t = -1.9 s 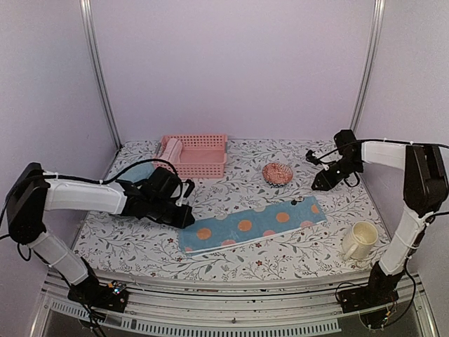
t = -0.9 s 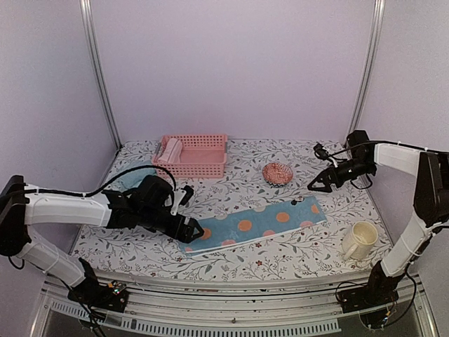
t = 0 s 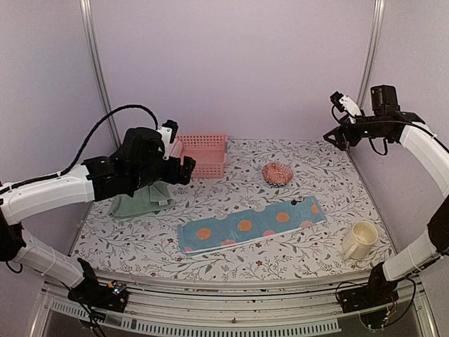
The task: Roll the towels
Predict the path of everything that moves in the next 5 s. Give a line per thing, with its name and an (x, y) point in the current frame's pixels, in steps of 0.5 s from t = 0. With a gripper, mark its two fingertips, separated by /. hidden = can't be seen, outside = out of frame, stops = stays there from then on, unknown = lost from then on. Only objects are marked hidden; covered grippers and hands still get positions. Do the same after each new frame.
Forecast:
blue polka-dot towel: (252, 225) (252, 225) (252, 225) (253, 225) (256, 224) (259, 223) (259, 222) (258, 221) (249, 223) (241, 228) (236, 230)
robot's left gripper: (166, 157)/(195, 164) (186, 195)/(197, 199) (190, 215)/(199, 219) (188, 217)/(198, 220) (186, 217)/(196, 220) (186, 217)/(196, 221) (185, 218)/(195, 222) (181, 223)/(191, 227) (183, 228)/(192, 230) (190, 234)/(197, 234) (189, 242)/(192, 242)
robot's right gripper: (325, 137)/(341, 122) (319, 177)/(327, 171) (319, 204)/(326, 201) (315, 209)/(323, 205) (323, 204)/(330, 201) (322, 204)/(325, 203) (326, 191)/(326, 191) (308, 189)/(309, 189) (277, 195)/(277, 195) (246, 212)/(246, 212) (222, 216)/(222, 216)

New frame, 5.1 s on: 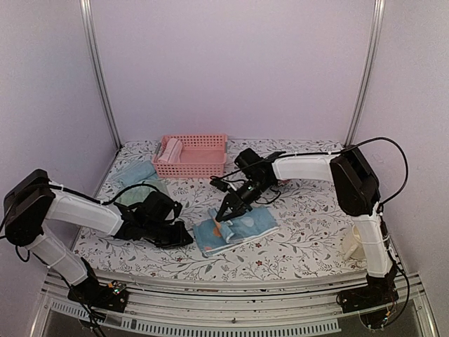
blue polka-dot towel: (235, 230) (234, 231) (234, 230) (234, 230) (234, 230) (234, 230) (231, 228) (227, 238) (228, 238) (232, 236) (239, 233)
robot's left gripper: (190, 242)/(193, 241) (194, 241)/(196, 240) (194, 242)/(195, 241) (185, 223)/(187, 223) (206, 212)/(208, 212) (208, 235)/(210, 235) (194, 224)/(196, 224) (206, 191)/(208, 192) (195, 231)/(196, 231) (188, 239)/(188, 239) (210, 214)/(210, 214)
robot's right gripper: (218, 220)/(219, 220) (211, 226)/(212, 226) (207, 228)/(208, 228) (218, 202)/(221, 203) (247, 194)/(249, 192) (252, 210)/(254, 207) (258, 219)/(260, 217) (261, 230)/(261, 227) (268, 225)/(269, 221) (268, 225)/(270, 221) (272, 222)/(273, 217)

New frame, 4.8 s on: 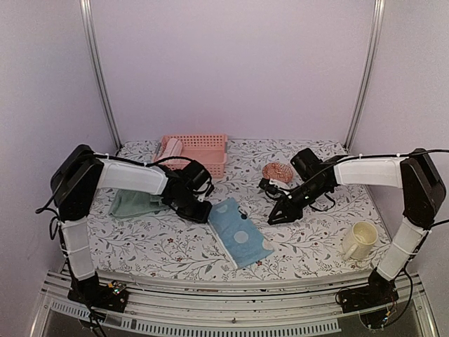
robot's left gripper: (205, 221)/(205, 221) (209, 194)/(216, 198) (216, 244)/(223, 254) (224, 263)/(230, 274) (219, 261)/(226, 272) (218, 259)/(225, 271) (235, 260)/(240, 273) (239, 264)/(241, 268) (238, 260)/(238, 260) (241, 257)/(242, 257) (243, 259)/(243, 259)
robot's right gripper: (270, 222)/(271, 218) (277, 217)/(277, 209) (271, 263)/(267, 252) (266, 264)/(262, 253) (261, 260)/(258, 251) (255, 263)/(254, 262) (255, 262)/(255, 262) (256, 264)/(255, 264) (267, 241)/(264, 236) (261, 261)/(259, 254) (254, 256)/(252, 250)

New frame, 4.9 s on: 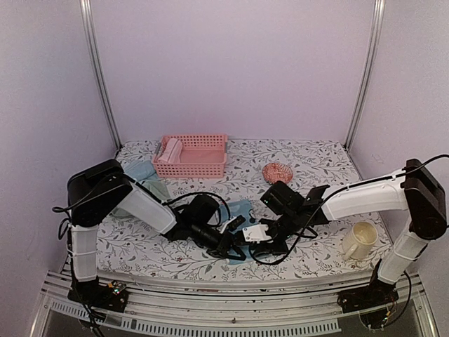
blue polka-dot towel: (239, 232) (239, 232) (238, 234) (238, 239) (239, 242) (240, 242) (241, 243) (240, 243) (239, 243) (236, 240) (234, 239)
robot's left gripper: (243, 259)/(244, 259) (243, 259)/(243, 259) (241, 259)/(241, 259) (212, 244)/(215, 246) (234, 258)/(237, 266) (241, 269)/(242, 280) (245, 266)/(246, 277) (245, 271)/(245, 272) (243, 267)/(244, 268) (239, 263)/(240, 263) (240, 262)/(240, 262)
robot's right gripper: (253, 256)/(251, 249) (256, 263)/(254, 255) (251, 257)/(250, 255) (250, 267)/(249, 266) (255, 271)/(254, 271) (256, 271)/(255, 271) (256, 272)/(255, 271) (261, 261)/(258, 259) (253, 247)/(254, 245) (271, 205)/(270, 200) (262, 260)/(258, 249)

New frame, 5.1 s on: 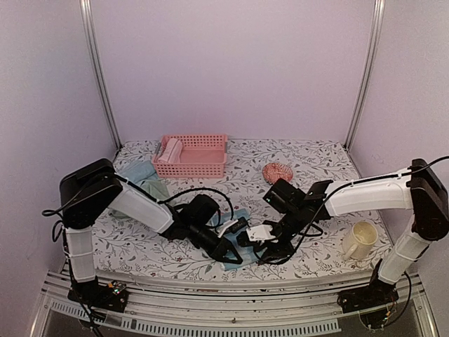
blue polka-dot towel: (234, 239) (234, 239) (234, 240) (235, 240) (235, 240) (236, 244) (237, 248) (237, 247) (237, 247) (236, 247) (233, 245)
robot's left gripper: (240, 262)/(240, 262) (239, 262)/(240, 262) (209, 247)/(214, 253) (230, 254)/(235, 267) (236, 259)/(237, 263) (240, 270)/(241, 271) (243, 269)/(244, 271) (243, 267)/(243, 268) (243, 267)/(243, 267) (242, 266)/(243, 267) (207, 256)/(212, 262)
robot's right gripper: (260, 262)/(256, 251) (251, 262)/(250, 259) (245, 263)/(245, 262) (245, 259)/(245, 259) (246, 259)/(246, 259) (251, 240)/(252, 238) (244, 236)/(245, 234) (273, 188)/(273, 182) (263, 262)/(259, 251) (253, 266)/(251, 259) (245, 264)/(245, 263)

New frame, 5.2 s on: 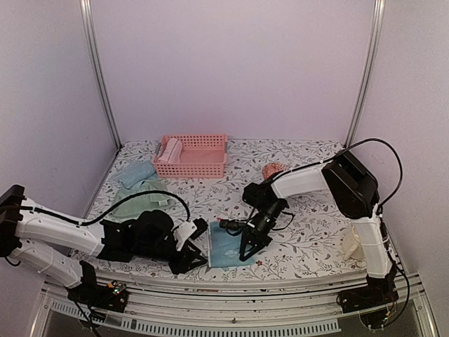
blue polka-dot towel: (232, 244) (233, 244) (235, 244) (245, 253) (247, 253) (244, 252) (241, 250) (242, 248) (242, 246) (243, 245) (237, 244)
robot's left gripper: (201, 254)/(206, 262) (228, 255)/(232, 269) (236, 262)/(236, 265) (246, 270)/(247, 272) (247, 266)/(248, 267) (247, 266)/(248, 267) (222, 255)/(226, 260) (222, 248)/(226, 261) (240, 249)/(242, 262) (243, 257)/(243, 260) (235, 260)/(236, 264)
robot's right gripper: (243, 259)/(242, 258) (245, 259)/(245, 259) (249, 256)/(249, 255) (276, 221)/(274, 215) (273, 272)/(268, 260) (258, 271)/(255, 259) (255, 262)/(254, 259) (254, 255)/(253, 255) (254, 255)/(254, 255) (257, 252)/(256, 250) (244, 239)/(245, 237)

